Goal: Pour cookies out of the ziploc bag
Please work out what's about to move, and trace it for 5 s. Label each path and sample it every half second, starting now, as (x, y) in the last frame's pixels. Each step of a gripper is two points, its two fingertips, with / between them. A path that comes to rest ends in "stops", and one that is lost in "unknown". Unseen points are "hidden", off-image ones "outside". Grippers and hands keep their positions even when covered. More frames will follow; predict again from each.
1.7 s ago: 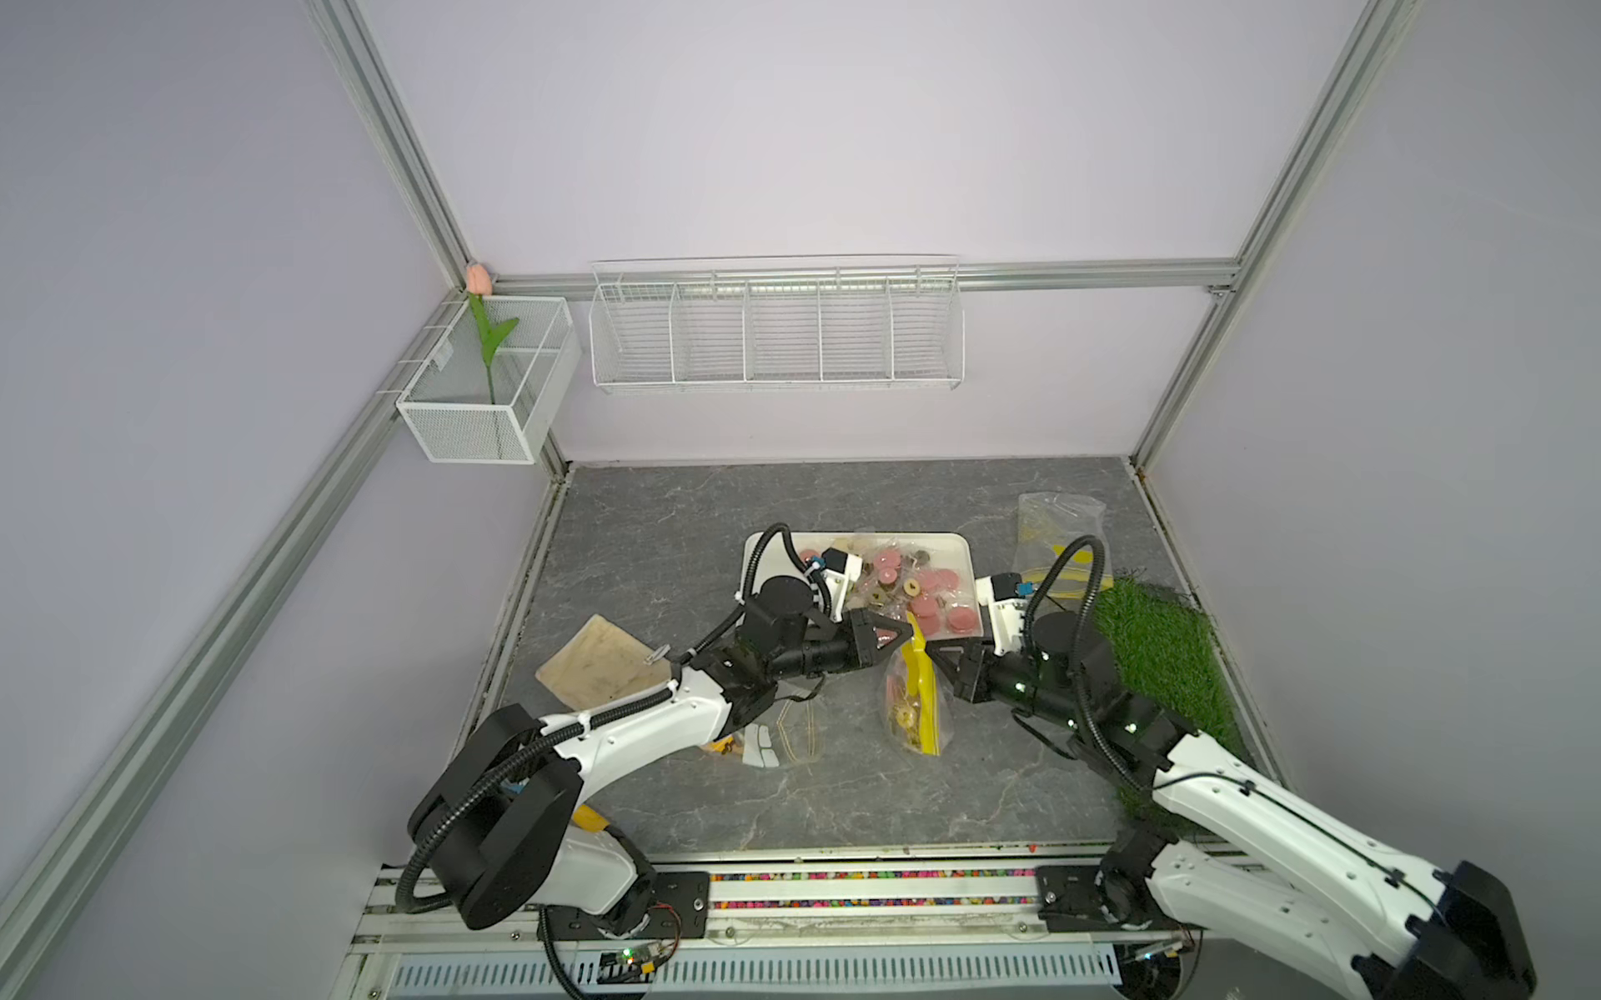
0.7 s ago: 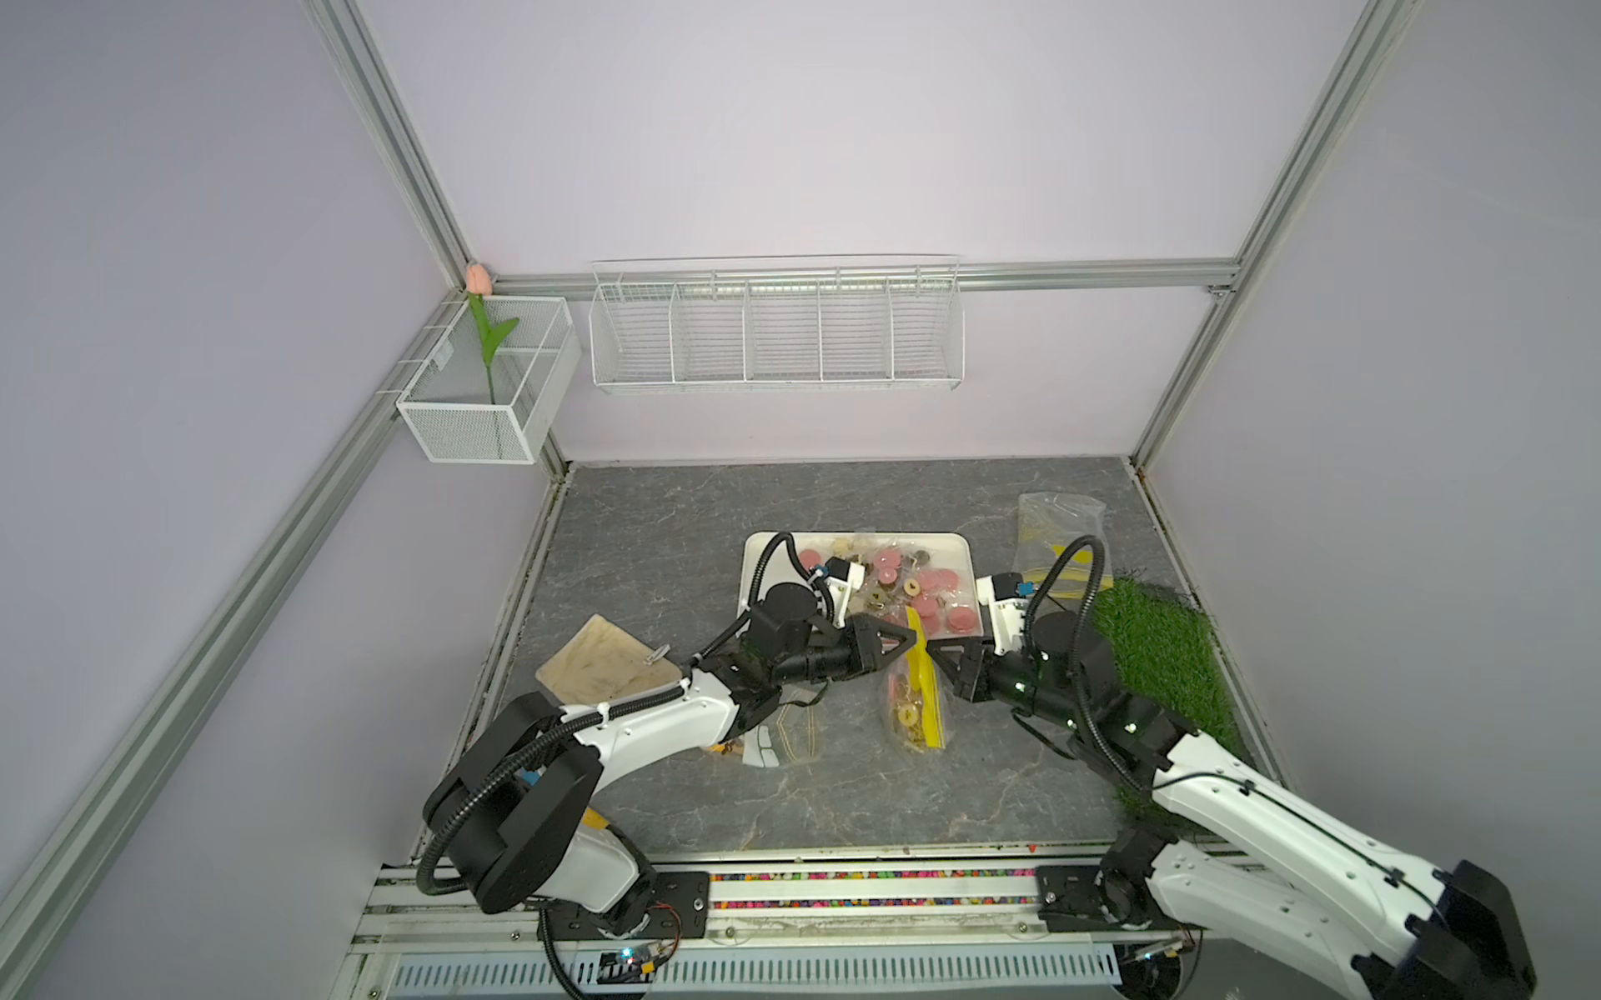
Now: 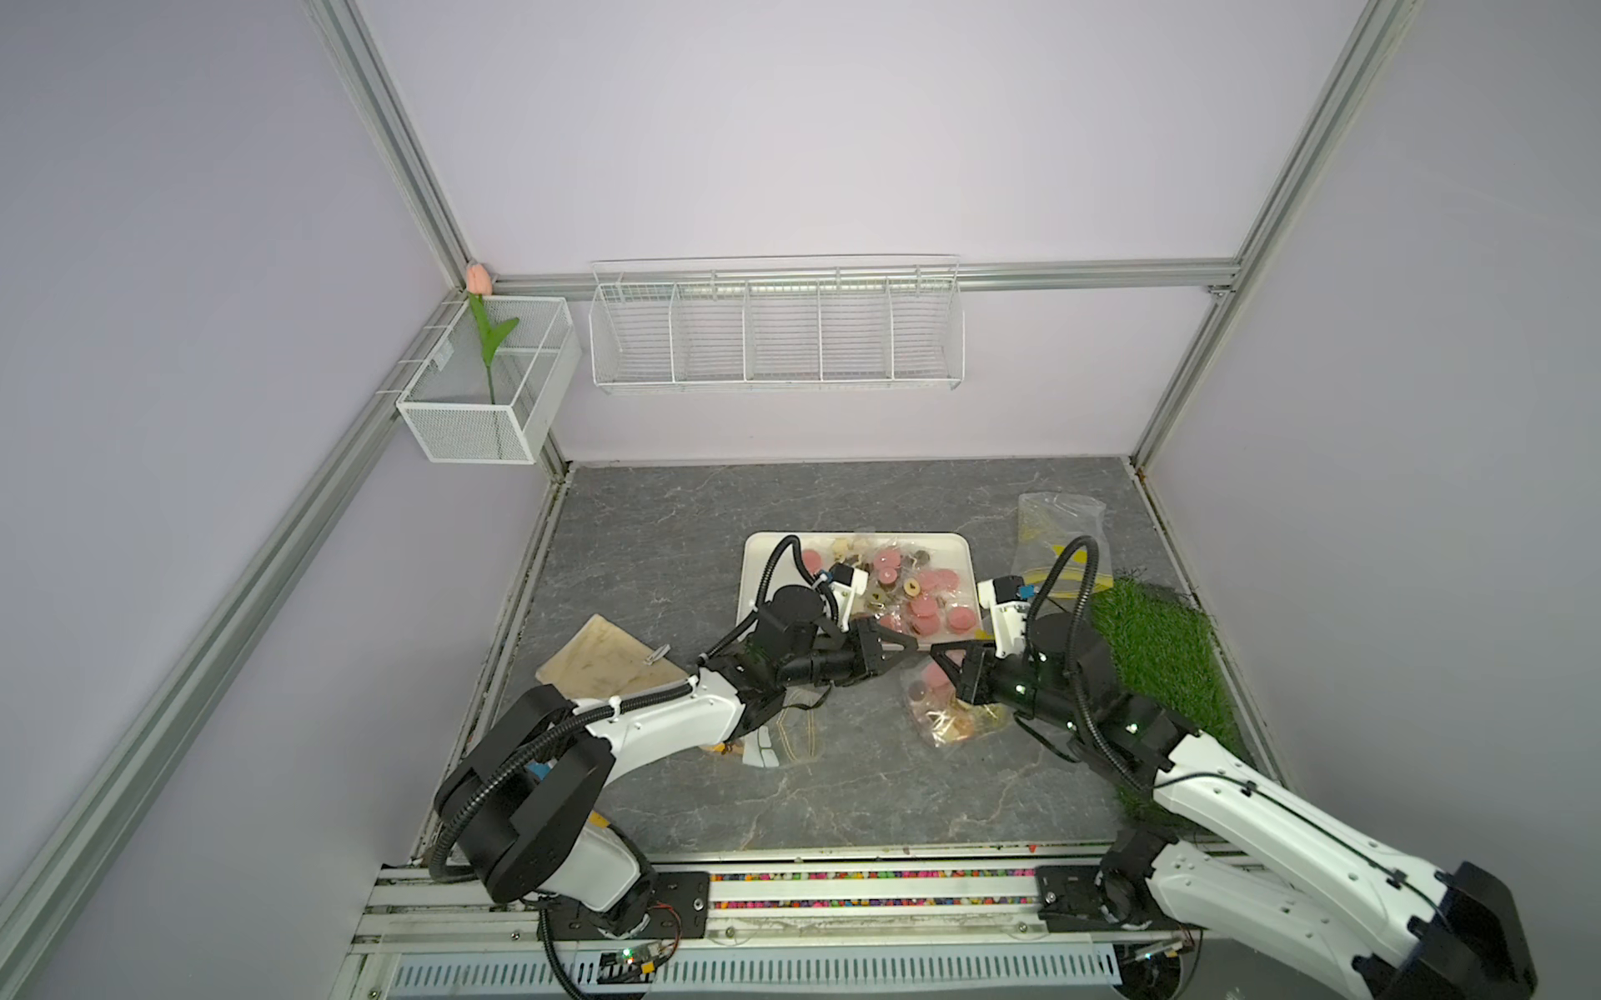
ziploc bag of cookies: (958, 700) (974, 696) (991, 692) (990, 692) (988, 692) (973, 687) (957, 687) (939, 696) (925, 697) stops
robot's left gripper: (915, 647)/(916, 646) (900, 655)/(917, 651) (888, 657)/(908, 653) (884, 664)/(903, 661) (885, 664)/(904, 660) (887, 661)/(906, 657) (899, 660)/(917, 654) (919, 655)/(937, 649) (912, 642)/(931, 637) (889, 626)/(908, 620) (887, 632)/(905, 625)
robot's right gripper: (931, 649)/(934, 649) (980, 634)/(1029, 640) (1040, 656)/(1088, 682) (1032, 679)/(1054, 692) (1039, 682)/(1045, 686) (1031, 672)/(1033, 673) (993, 669)/(995, 670) (956, 684)/(958, 684) (928, 679)/(929, 679) (914, 681)/(915, 681) (912, 681)/(913, 681)

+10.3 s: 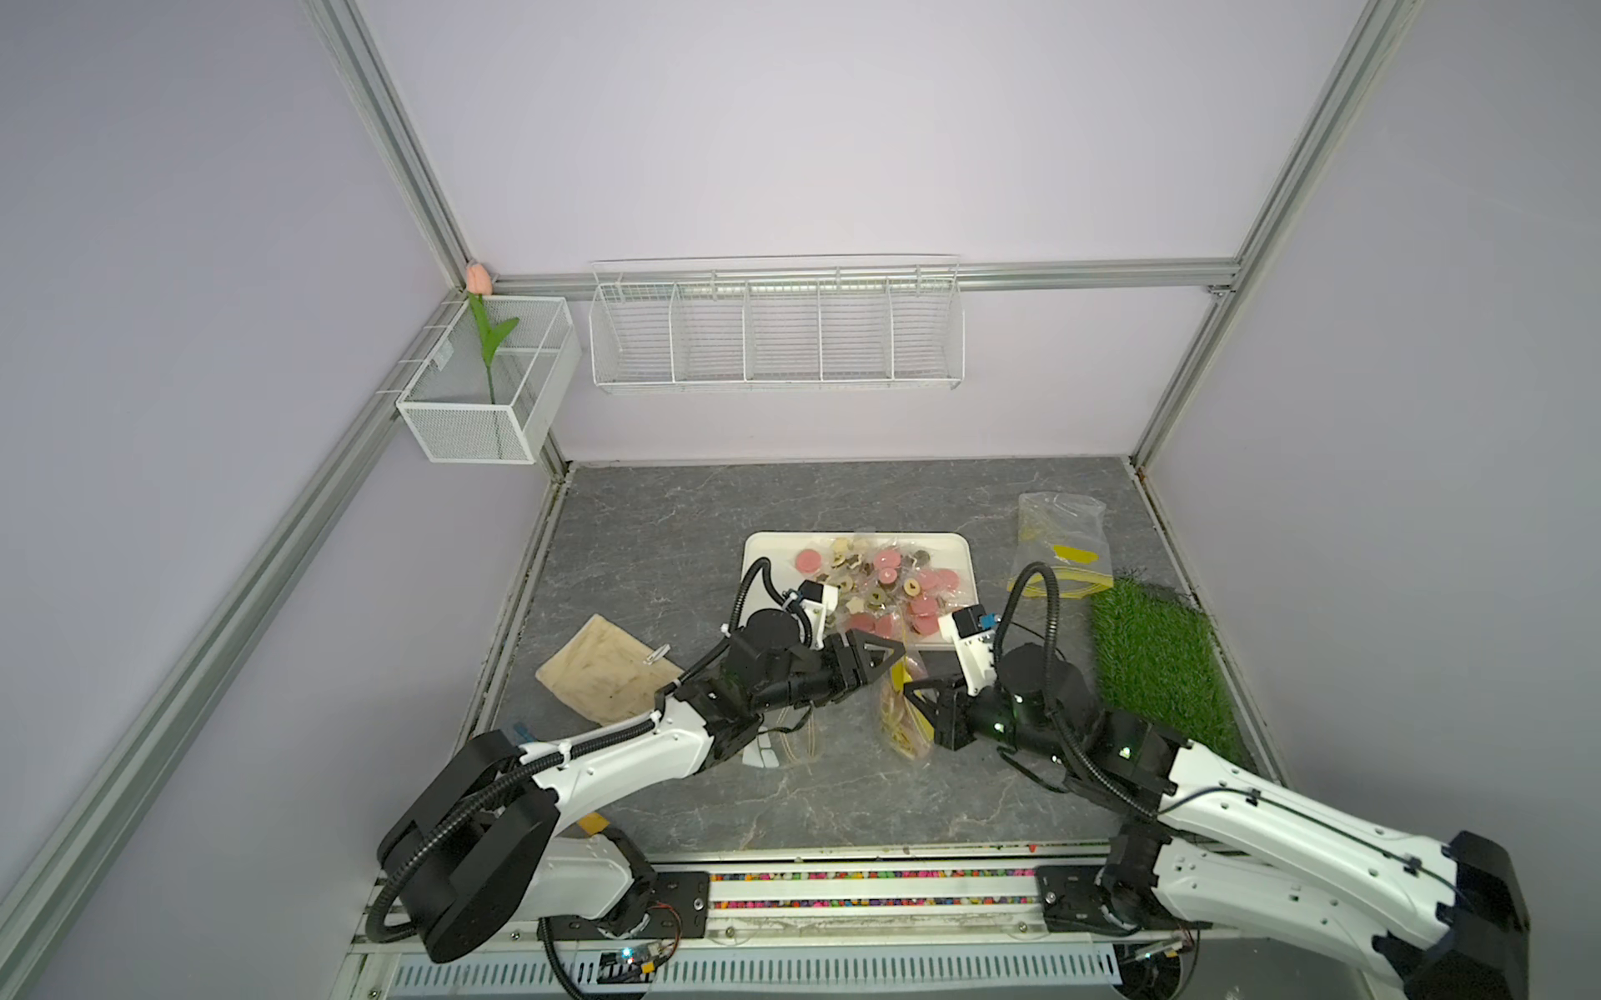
robot's right gripper: (904, 689)/(905, 688) (901, 688)/(903, 688) (902, 691)/(913, 687) (923, 659)/(958, 653) (915, 642)/(945, 638) (893, 629)/(915, 626) (893, 632)/(908, 630) (893, 635)/(904, 633) stops

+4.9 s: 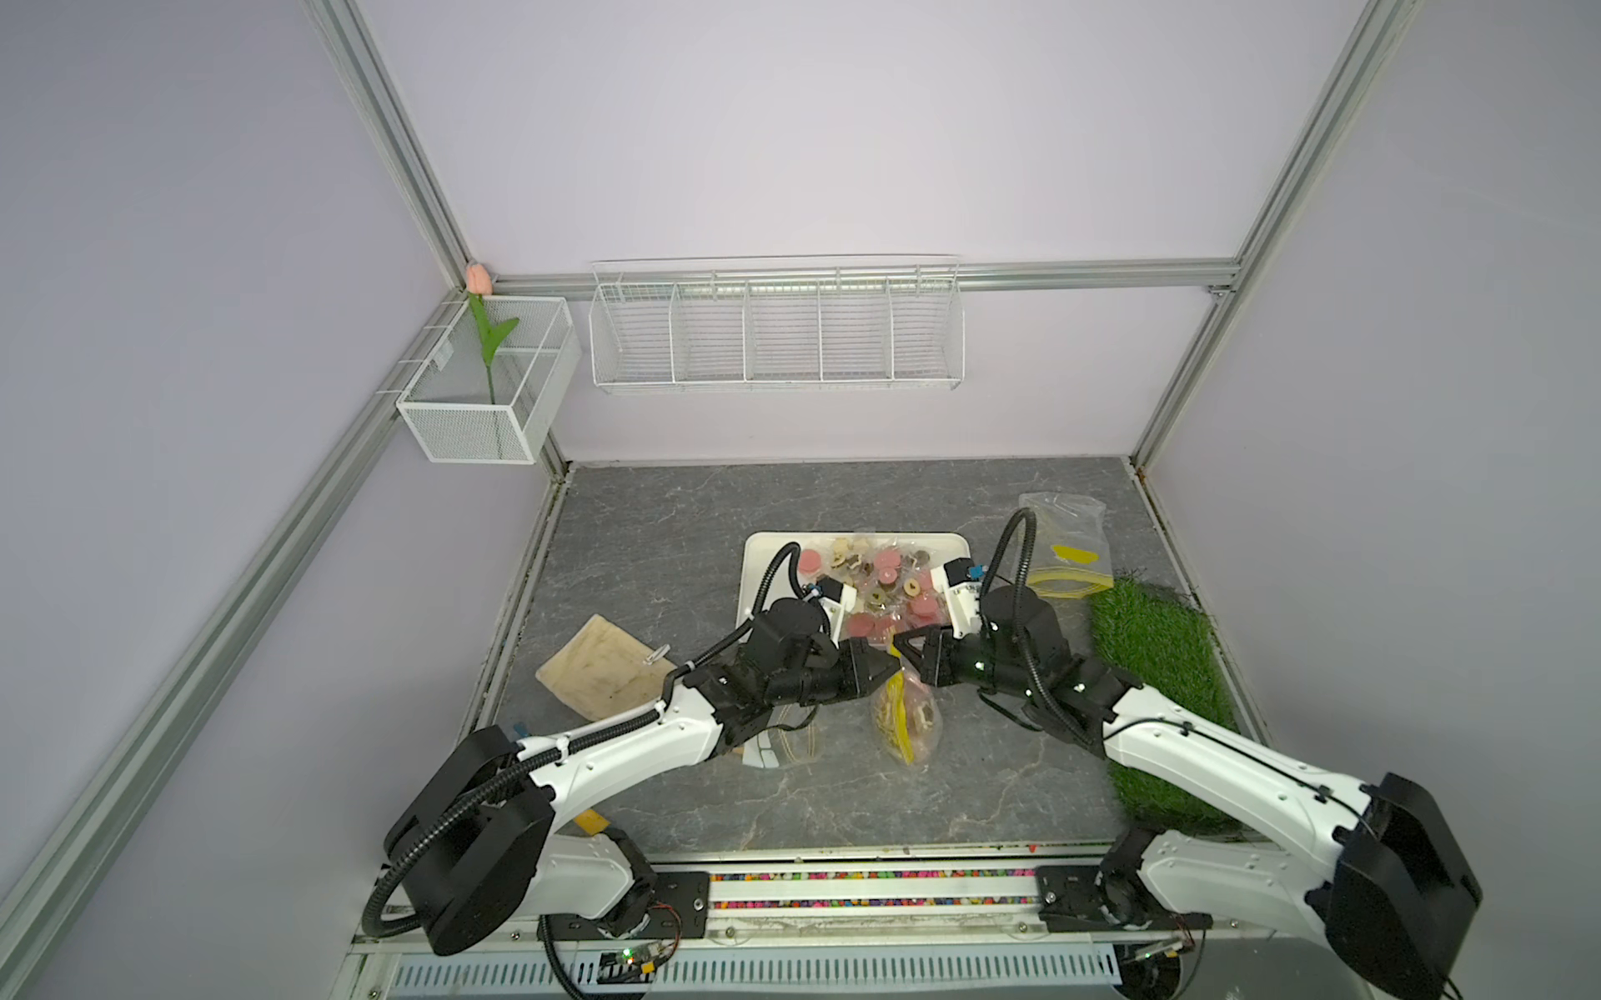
robot's left gripper: (897, 666)/(898, 665) (890, 666)/(902, 663) (868, 642)/(881, 637) (880, 651)/(890, 647) (890, 644)/(897, 642) (897, 663)/(906, 660) (900, 664)/(908, 661) (912, 690)/(930, 687) (923, 709)/(939, 708) (921, 708)/(922, 708) (908, 702)/(909, 702)
robot's right gripper: (894, 639)/(898, 639) (896, 639)/(897, 638) (895, 638)/(897, 638) (895, 637)/(897, 637) (895, 637)/(896, 636) (896, 638)/(897, 638) (895, 637)/(897, 637) (888, 630)/(889, 630) (881, 634)/(882, 634) (885, 633)/(907, 632) (902, 655)/(939, 654)

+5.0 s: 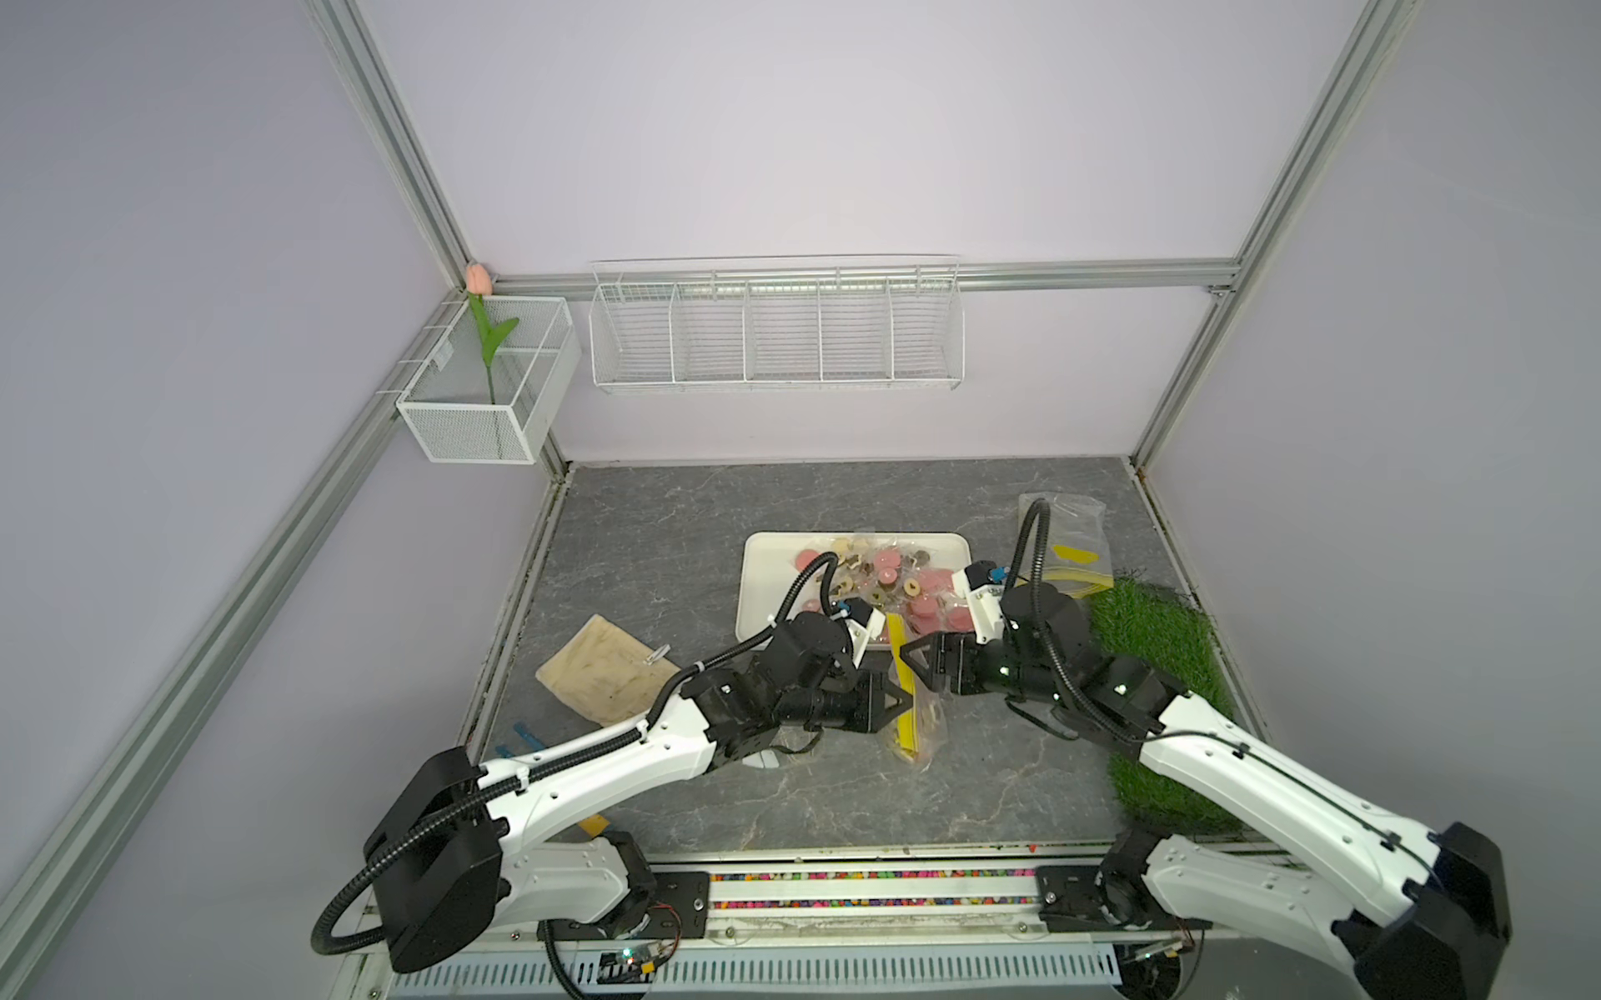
robot's left gripper: (908, 702)/(910, 702) (903, 707)/(905, 707) (883, 702)/(898, 703) (861, 682)/(876, 682) (870, 654)/(893, 653) stops
robot's right gripper: (902, 652)/(939, 650) (897, 677)/(911, 677) stops

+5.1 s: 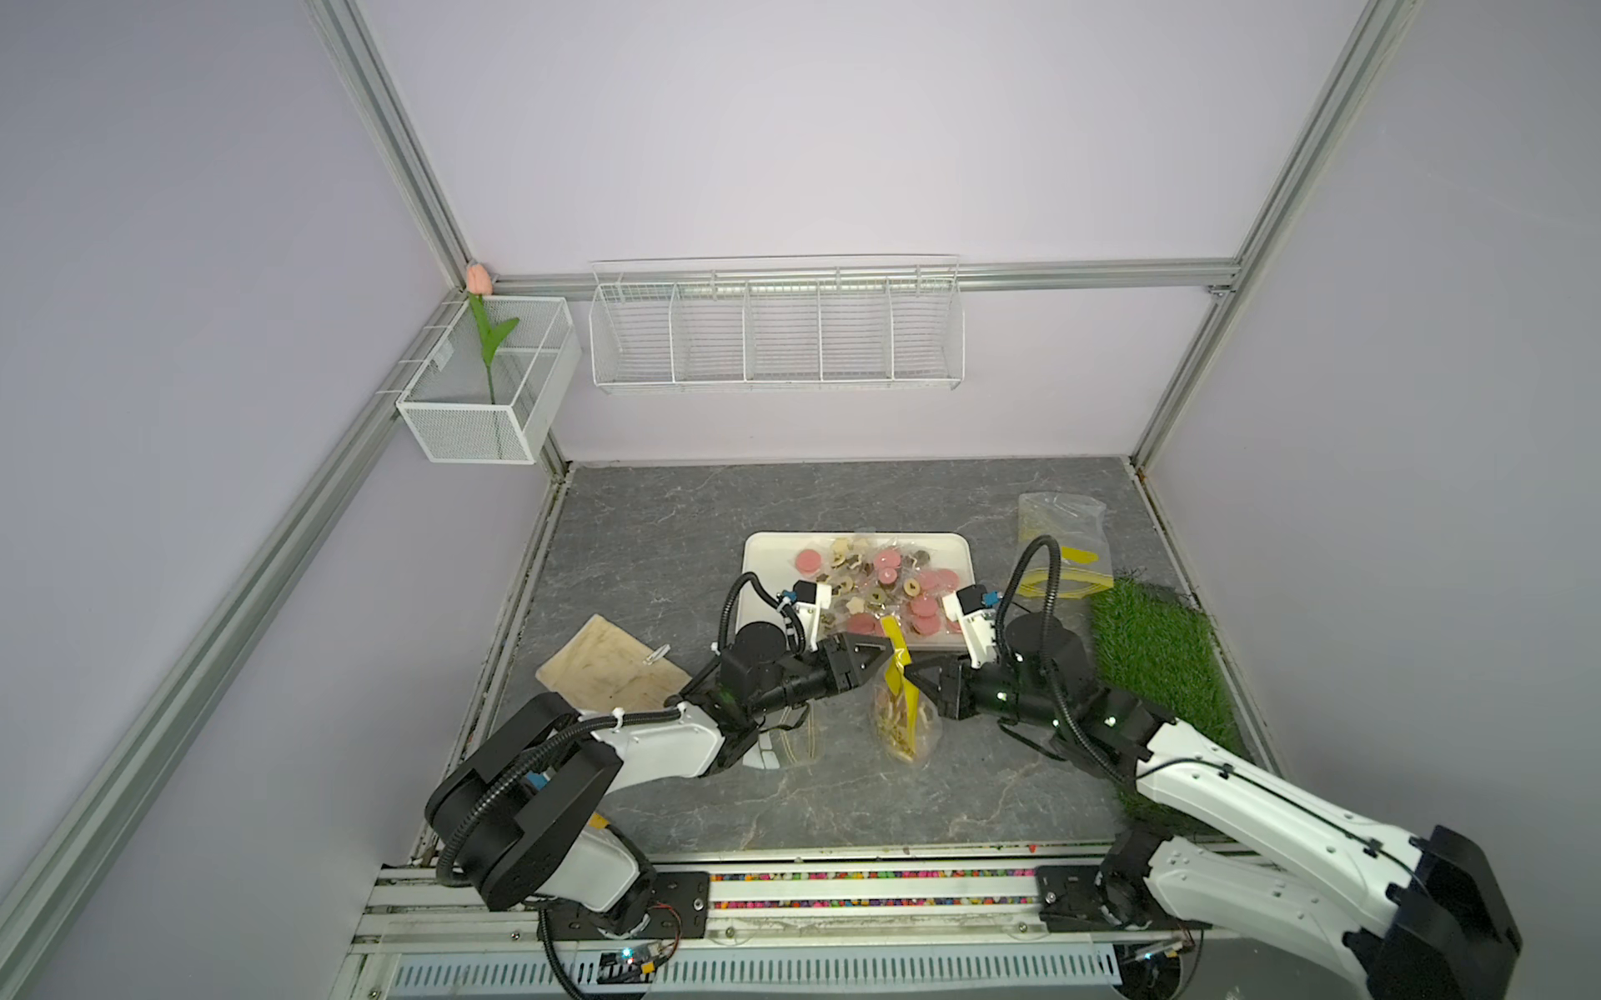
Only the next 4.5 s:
robot's right gripper: (905, 671)/(906, 670) (903, 671)/(905, 671) (903, 672)/(905, 671) (900, 672)/(902, 672) (900, 672)/(901, 672) (896, 671)/(920, 666) (896, 649)/(927, 640) (881, 662)/(915, 648) stops

